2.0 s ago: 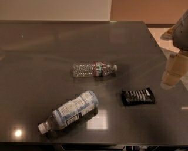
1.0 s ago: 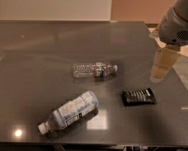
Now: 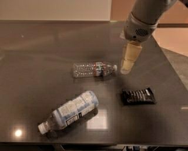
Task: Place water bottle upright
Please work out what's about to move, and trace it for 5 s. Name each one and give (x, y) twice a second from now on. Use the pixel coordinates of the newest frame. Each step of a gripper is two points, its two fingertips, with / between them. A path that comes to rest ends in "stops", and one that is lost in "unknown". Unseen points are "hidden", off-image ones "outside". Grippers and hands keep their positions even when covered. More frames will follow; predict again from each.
clear plastic water bottle with red-edged label: (94, 70) (94, 70) (94, 70) (94, 70) (94, 70) (95, 70) (98, 66) (102, 56) (107, 45) (109, 43) (112, 43)
robot gripper: (125, 72)/(121, 36) (113, 75)/(109, 41) (107, 78)/(102, 46) (104, 80)/(99, 51) (100, 82)/(96, 56) (100, 77)/(97, 61) (103, 71)/(100, 60) (109, 60)/(104, 48) (115, 49)/(108, 36) (119, 46)/(109, 34) (121, 44)/(109, 35)

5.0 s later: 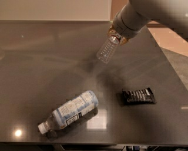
clear plastic water bottle with red-edged label: (112, 43) (112, 42) (112, 42) (112, 37) (110, 32) (108, 31) (106, 31) (104, 32) (103, 33) (103, 35) (107, 35)
robot gripper: (121, 44)/(109, 35) (120, 43)/(108, 34) (120, 42)/(108, 34) (116, 37)/(110, 31) (106, 29)/(114, 28) (103, 29)/(111, 26) (100, 30)/(108, 26) (99, 32)/(108, 27) (98, 35)/(109, 29) (98, 37)/(109, 30) (102, 36)/(111, 31)

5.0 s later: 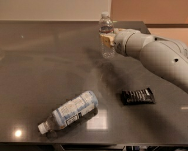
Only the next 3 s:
clear plastic water bottle with red-edged label: (107, 35) (108, 37) (108, 39) (108, 41) (108, 42) (108, 43) (106, 45)
robot gripper: (102, 36)/(111, 31) (102, 37)/(111, 32) (102, 39)/(112, 35) (103, 41)/(113, 37) (103, 42)/(113, 38) (103, 44)/(113, 39) (101, 46)/(111, 41)

